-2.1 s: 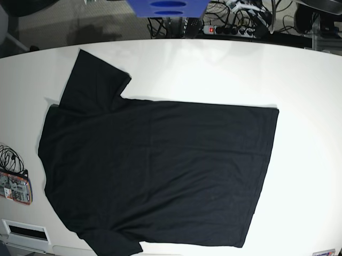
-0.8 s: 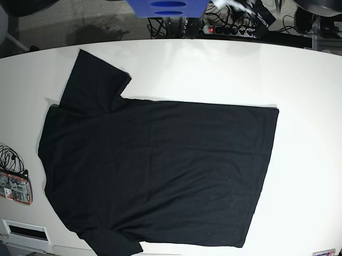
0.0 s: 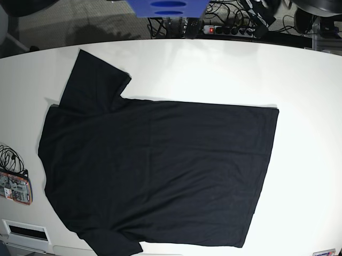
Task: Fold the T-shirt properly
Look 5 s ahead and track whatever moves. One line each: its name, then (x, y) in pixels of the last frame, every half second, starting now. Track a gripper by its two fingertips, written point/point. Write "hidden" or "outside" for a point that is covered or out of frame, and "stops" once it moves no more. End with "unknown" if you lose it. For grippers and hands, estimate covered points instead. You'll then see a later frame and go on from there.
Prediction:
robot's left gripper: (272, 14)/(272, 14) (264, 13)/(264, 13) (258, 16)/(258, 16) outside (240, 13)/(240, 13) (280, 33)/(280, 33) (311, 66)/(308, 66) (318, 94)/(309, 95) (273, 115)/(265, 111) (274, 118)/(266, 113) (274, 113)/(266, 109)
robot's right gripper: outside outside outside (125, 7)/(125, 7) (101, 29)/(100, 29) (86, 45)/(85, 45) (69, 59)/(68, 59) (84, 63)/(77, 73) (93, 62)/(85, 72) (93, 63)/(86, 72) (91, 77)/(85, 83)

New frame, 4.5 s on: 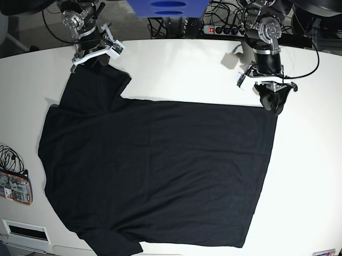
robot's left gripper: (274, 118)/(266, 113) (274, 113)/(266, 109) (282, 117)/(274, 113) (285, 115)/(274, 100) (273, 118)/(268, 101) (278, 125)/(276, 108) (268, 122)/(266, 106) (261, 123)/(259, 107) (255, 111)/(255, 110) (263, 115)/(263, 115) (270, 120)/(270, 119)
robot's right gripper: (93, 63)/(86, 72) (91, 77)/(85, 83) (95, 74)/(94, 74) (94, 69)/(94, 70) (94, 69)/(94, 69) (94, 69)/(94, 69) (94, 69)/(94, 69) (94, 69)/(94, 69) (95, 62)/(95, 63) (95, 62)/(94, 63) (94, 68)/(94, 69)

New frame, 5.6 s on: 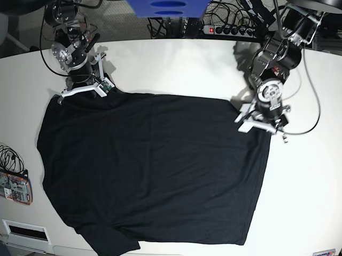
black T-shirt: (147, 165) (147, 181) (146, 185) (146, 186) (146, 187) stops
robot's left gripper: (271, 139)/(271, 139) (280, 165)/(280, 165) (274, 186)/(274, 185) (276, 188)/(276, 188) (270, 189)/(270, 189) (268, 191)/(268, 191) (270, 190)/(270, 190) (275, 192)/(275, 192) (274, 191)/(274, 191) (278, 198)/(277, 197) (282, 200)/(272, 193)
robot's right gripper: (79, 98)/(79, 99) (68, 150)/(68, 150) (65, 156)/(64, 156) (74, 175)/(74, 175) (82, 177)/(81, 177) (77, 182)/(77, 182) (73, 186)/(73, 187) (68, 186)/(68, 187) (77, 179)/(62, 195) (79, 185)/(62, 203) (74, 197)/(52, 210)

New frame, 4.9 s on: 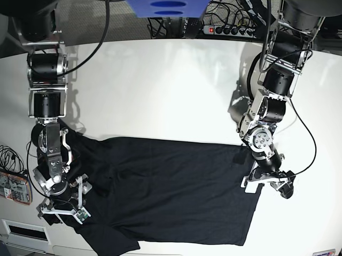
black T-shirt: (145, 189) (145, 189) (145, 189) (146, 180) (145, 172) (142, 166) (142, 164) (142, 159) (140, 152) (139, 149) (138, 149)
robot's left gripper: (285, 203)/(278, 195) (263, 181)/(248, 184) (266, 160)/(251, 162) (271, 143)/(256, 143) (270, 115)/(255, 116) (278, 157)/(261, 157) (267, 156)/(252, 153) (274, 131)/(259, 128) (277, 109)/(262, 107) (279, 113)/(264, 108) (271, 132)/(264, 120)
robot's right gripper: (71, 199)/(51, 215) (76, 191)/(51, 191) (89, 150)/(67, 150) (88, 129)/(65, 130) (88, 111)/(65, 114) (88, 105)/(65, 108) (89, 104)/(66, 108) (89, 95)/(66, 100) (83, 85)/(60, 91) (80, 84)/(58, 90) (80, 85)/(56, 91)

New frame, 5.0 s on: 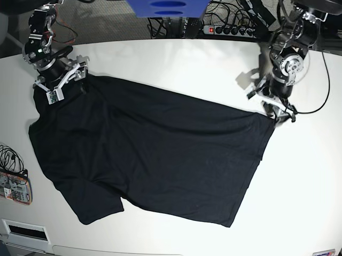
black T-shirt: (138, 149) (138, 148) (137, 148) (137, 148) (142, 143) (150, 134) (160, 126) (166, 122) stops
robot's left gripper: (271, 132)/(264, 120) (264, 128)/(261, 115) (270, 128)/(269, 115) (266, 126)/(265, 116) (263, 107)/(263, 106) (277, 85)/(277, 85) (288, 71)/(288, 71) (295, 72)/(294, 71) (297, 74)/(291, 61) (323, 129)/(306, 120) (305, 189)/(288, 181)
robot's right gripper: (80, 85)/(56, 91) (79, 85)/(56, 92) (78, 86)/(55, 93) (77, 98)/(51, 109) (71, 92)/(46, 103) (70, 93)/(44, 103) (70, 93)/(44, 103) (70, 93)/(44, 103) (70, 93)/(44, 103) (70, 92)/(44, 102) (73, 90)/(48, 101)

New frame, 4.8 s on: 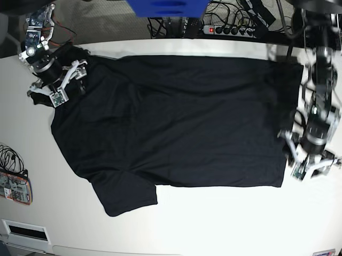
robot's left gripper: (312, 178)/(294, 170) (301, 192)/(285, 189) (303, 177)/(288, 176) (296, 178)/(281, 179) (295, 181)/(280, 183) (284, 176)/(269, 178) (274, 177)/(274, 177) (273, 175)/(273, 175) (272, 173)/(272, 173) stops
robot's right gripper: (75, 89)/(49, 100) (73, 90)/(48, 101) (74, 89)/(48, 100) (74, 90)/(48, 100) (74, 89)/(48, 100) (74, 90)/(48, 101) (74, 90)/(48, 101) (64, 141)/(37, 148) (83, 177)/(59, 183) (96, 174)/(73, 172) (102, 177)/(79, 174)

